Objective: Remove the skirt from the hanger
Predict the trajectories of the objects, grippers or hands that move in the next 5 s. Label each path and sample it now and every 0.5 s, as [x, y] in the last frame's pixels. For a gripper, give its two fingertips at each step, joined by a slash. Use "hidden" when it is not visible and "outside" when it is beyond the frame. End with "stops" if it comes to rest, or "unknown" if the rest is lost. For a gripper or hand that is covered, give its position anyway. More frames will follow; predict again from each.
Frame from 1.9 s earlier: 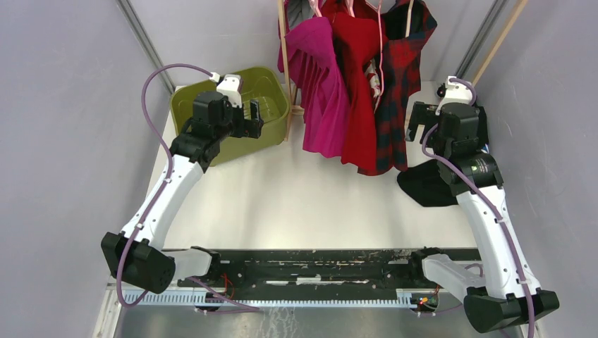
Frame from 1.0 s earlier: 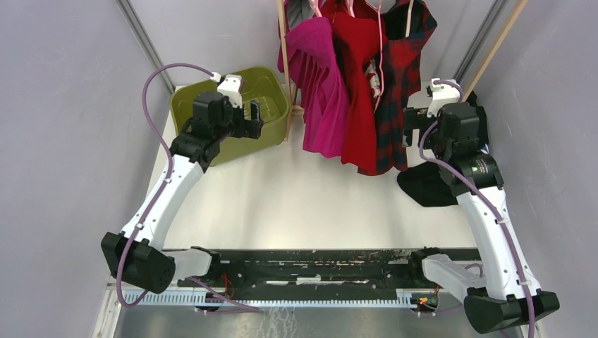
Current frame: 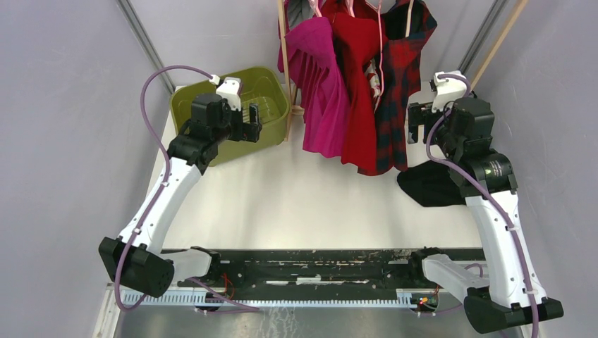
red and dark plaid skirt: [399, 82] [399, 82] [399, 82] [399, 82] [399, 82] [400, 82] [403, 84] [405, 85] [411, 87] [420, 84] [428, 82]
light wooden hanger: [408, 21] [408, 21] [408, 21] [408, 21] [408, 21] [409, 20] [413, 19] [415, 19] [416, 19] [427, 20] [437, 21]
robot's left gripper: [234, 121]/[261, 126] [235, 121]/[261, 126] [235, 121]/[262, 125] [238, 121]/[264, 125] [237, 121]/[263, 125] [236, 124]/[262, 128] [233, 128]/[259, 132] [231, 130]/[257, 135] [232, 135]/[258, 140] stops
robot's right gripper: [411, 122]/[444, 116] [422, 93]/[457, 88] [411, 64]/[443, 60] [400, 37]/[431, 35] [395, 36]/[426, 33] [397, 38]/[428, 36] [413, 41]/[415, 41] [418, 39]/[420, 39] [425, 35]/[428, 34] [439, 26]/[441, 25] [448, 21]/[450, 20]

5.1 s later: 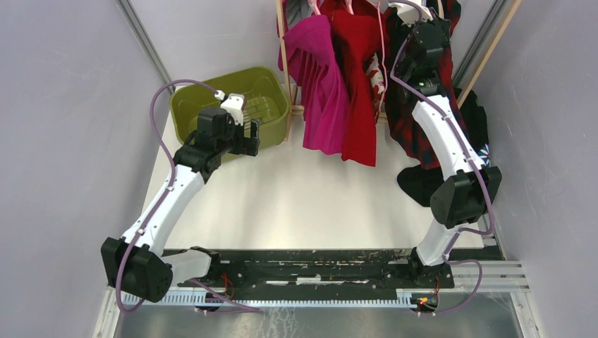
red and dark plaid skirt: [427, 82] [420, 82] [409, 88] [409, 87] [409, 87] [408, 86] [404, 84] [401, 82] [412, 80] [426, 76] [432, 77]
robot's right gripper: [448, 20]/[450, 19] [439, 24]/[443, 23] [415, 14]/[448, 11] [408, 14]/[435, 15] [405, 21]/[432, 22] [417, 18]/[438, 22] [423, 25]/[425, 25] [423, 24]/[423, 24] [430, 21]/[430, 21] [439, 8]/[440, 8] [431, 11]/[431, 11]

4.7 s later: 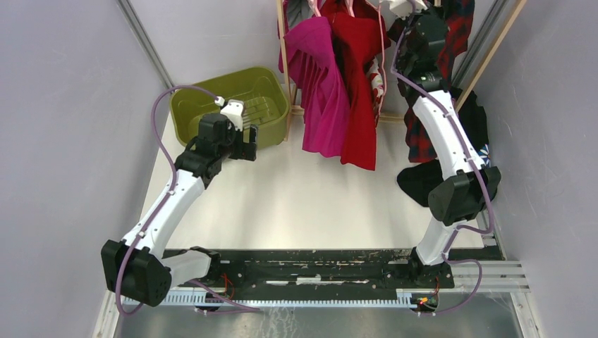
red and dark plaid skirt: [433, 75] [431, 80] [430, 85] [429, 104] [424, 137] [417, 147] [418, 152] [419, 157] [420, 161] [419, 168] [417, 174]
light wooden hanger: [436, 17] [436, 26] [435, 36] [442, 60] [447, 97] [439, 108] [437, 113] [435, 118] [435, 122] [433, 127] [430, 134]
robot's left gripper: [229, 141]/[256, 146] [234, 141]/[260, 146] [235, 140]/[260, 146] [235, 136]/[260, 141] [238, 116]/[263, 123] [259, 97]/[280, 110] [353, 91]/[368, 121] [379, 82]/[395, 116] [399, 88]/[403, 96] [401, 66]/[401, 66] [399, 50]/[399, 50]
robot's right gripper: [440, 5]/[441, 5] [435, 8]/[436, 8] [437, 15]/[438, 15] [448, 49]/[448, 49] [453, 92]/[453, 92] [449, 97]/[449, 97] [444, 103]/[445, 102] [442, 113]/[443, 113] [444, 118]/[444, 118] [435, 124]/[435, 124] [438, 134]/[438, 134]

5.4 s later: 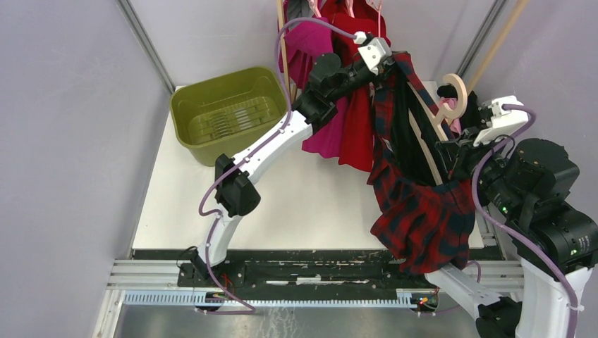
red and dark plaid skirt: [421, 173] [422, 175] [409, 162] [398, 154] [395, 146] [396, 133] [397, 127] [398, 127] [403, 131] stops
light wooden hanger: [433, 139] [434, 143] [421, 128] [407, 110] [399, 97] [401, 85] [406, 82] [412, 87] [421, 92] [424, 92] [420, 89]
robot's left gripper: [404, 50]/[404, 50] [401, 55]/[401, 55] [391, 70]/[391, 70] [405, 92]/[405, 92] [400, 94]/[400, 94] [398, 92]/[398, 92] [392, 88]/[392, 88] [382, 89]/[382, 89] [386, 97]/[396, 111] [375, 95]/[385, 114] [402, 138]/[407, 162]
robot's right gripper: [441, 143]/[442, 143] [446, 144]/[446, 144] [427, 133]/[427, 133] [409, 103]/[409, 103] [401, 93]/[401, 93] [406, 82]/[407, 82] [395, 68]/[395, 68] [403, 66]/[404, 66] [436, 86]/[436, 86] [425, 83]/[426, 83] [423, 78]/[424, 78]

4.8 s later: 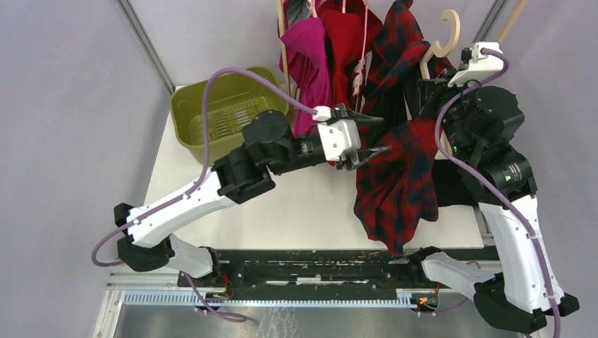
red and dark plaid skirt: [398, 133] [400, 133] [400, 133] [401, 134] [401, 133] [401, 132] [396, 128] [396, 124] [394, 125] [393, 126] [388, 114]
light wooden hanger: [420, 89] [420, 89] [420, 90] [420, 91] [420, 91] [419, 89] [405, 84] [406, 89] [422, 113] [438, 137] [445, 162]
robot's left gripper: [385, 121]/[392, 146] [408, 145]/[412, 167] [401, 131]/[407, 156] [405, 123]/[411, 147] [412, 136]/[415, 155] [425, 148]/[425, 148] [437, 177]/[437, 177] [420, 192]/[420, 192] [409, 178]/[409, 178] [401, 112]/[401, 112] [387, 68]/[387, 68]
robot's right gripper: [424, 79]/[424, 79] [422, 79]/[423, 79] [422, 82]/[423, 82] [422, 82]/[423, 82] [422, 82]/[423, 82] [420, 79]/[420, 79] [398, 67]/[398, 67] [417, 63]/[417, 63] [438, 76]/[439, 76] [446, 108]/[446, 108] [443, 143]/[444, 143]

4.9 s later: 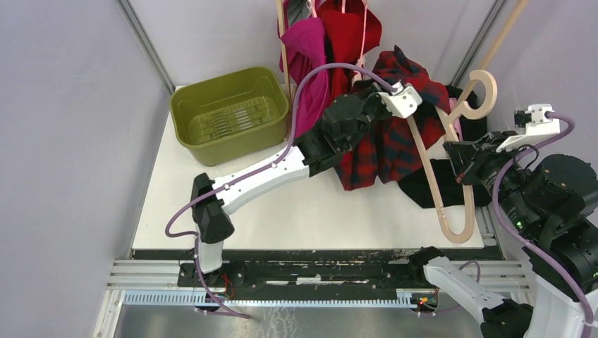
red and dark plaid skirt: [391, 120] [378, 92] [363, 130] [250, 131] [206, 122] [247, 94] [224, 78] [209, 94] [219, 100] [226, 101] [231, 104]
light wooden hanger: [447, 157] [437, 181] [472, 159] [450, 131] [432, 112] [426, 109] [422, 109] [417, 107] [414, 88] [401, 55] [396, 38]
robot's left gripper: [387, 79]/[387, 79] [362, 24]/[362, 24] [360, 18]/[360, 18] outside outside outside outside [216, 46]/[216, 46] [250, 106]/[250, 106] [248, 111]/[248, 111] [235, 91]/[251, 92]
robot's right gripper: [446, 140]/[447, 140] [444, 185]/[444, 185] [474, 166]/[475, 166] [451, 132]/[452, 132] [431, 117]/[432, 117] [430, 114]/[431, 114] [425, 112]/[425, 112] [419, 111]/[420, 111] [419, 94]/[419, 94] [402, 50]/[403, 50] [407, 28]/[407, 28]

